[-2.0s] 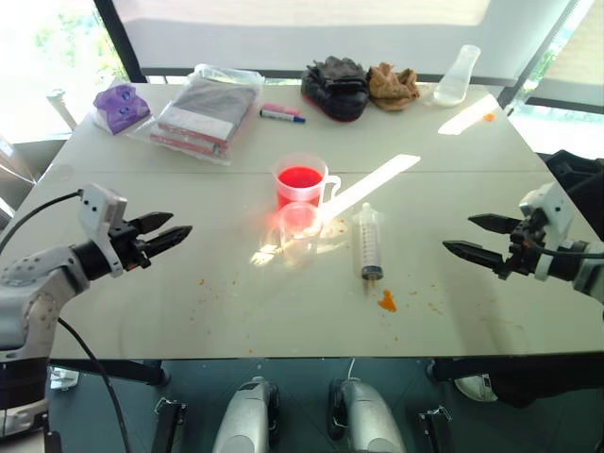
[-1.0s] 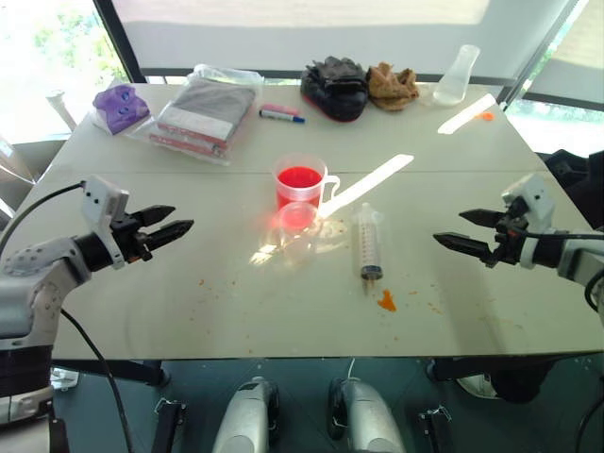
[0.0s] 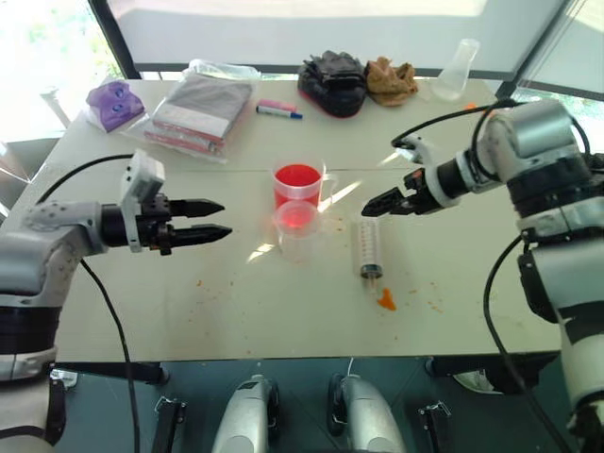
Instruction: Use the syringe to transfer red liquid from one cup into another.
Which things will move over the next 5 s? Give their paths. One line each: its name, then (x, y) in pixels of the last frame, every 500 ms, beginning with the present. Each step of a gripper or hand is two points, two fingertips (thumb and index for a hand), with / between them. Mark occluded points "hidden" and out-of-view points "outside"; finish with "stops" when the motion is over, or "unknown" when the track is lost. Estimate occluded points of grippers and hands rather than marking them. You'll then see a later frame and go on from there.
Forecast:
large clear plastic syringe: (369, 243) (361, 242) (369, 244) (377, 69) (280, 52) (272, 96) (269, 117) (274, 135) (285, 127) (286, 124) (282, 119)
left gripper: (232, 230)/(225, 208) (231, 238)/(221, 217) (235, 242)/(222, 222) (188, 160)/(170, 142) (190, 57)/(168, 35) (238, 34)/(220, 8) (265, 62)/(257, 32) (277, 87)/(273, 77) (286, 70)/(283, 61) (274, 77)/(270, 65) (251, 90)/(244, 74)
right gripper: (361, 214)/(367, 205) (343, 238)/(362, 225) (346, 236)/(366, 223) (355, 59)/(377, 53) (257, 40)/(292, 25) (252, 90)/(284, 76) (248, 113)/(279, 99) (256, 133)/(281, 117) (267, 122)/(294, 108) stops
human hand on the left: outside outside (585, 201)/(569, 199) outside (600, 208)/(574, 206) stops
human hand on the right: outside outside (593, 211)/(566, 214) (595, 212)/(598, 227) (602, 220)/(587, 232) (602, 221)/(589, 233) (602, 223)/(590, 234) (602, 221)/(588, 232) stops

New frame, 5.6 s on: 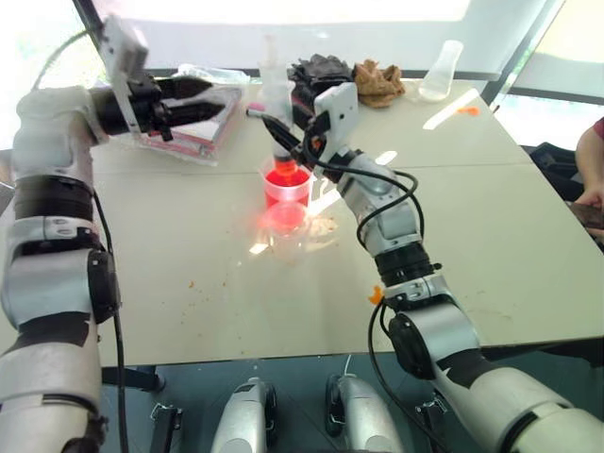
large clear plastic syringe: (278, 112) (278, 115) (279, 119) (280, 130) (282, 140) (280, 153) (280, 169) (308, 138) (351, 86) (372, 216) (361, 225)
left gripper: (225, 107)/(213, 85) (218, 95)/(204, 74) (226, 96)/(214, 77) (251, 87)/(244, 72) (277, 79)/(274, 68) (285, 90)/(284, 81) (284, 116)/(282, 108) (254, 131)/(249, 121) (201, 150)/(192, 140) (216, 206)/(204, 198) (222, 228)/(211, 218)
right gripper: (261, 116)/(288, 103) (260, 121)/(290, 109) (257, 127)/(292, 117) (259, 136)/(292, 124) (262, 145)/(292, 132) (260, 154)/(290, 140) (259, 164)/(289, 149) (288, 135)/(319, 120) (331, 82)/(363, 71) (358, 205)/(376, 197) (345, 215)/(364, 206)

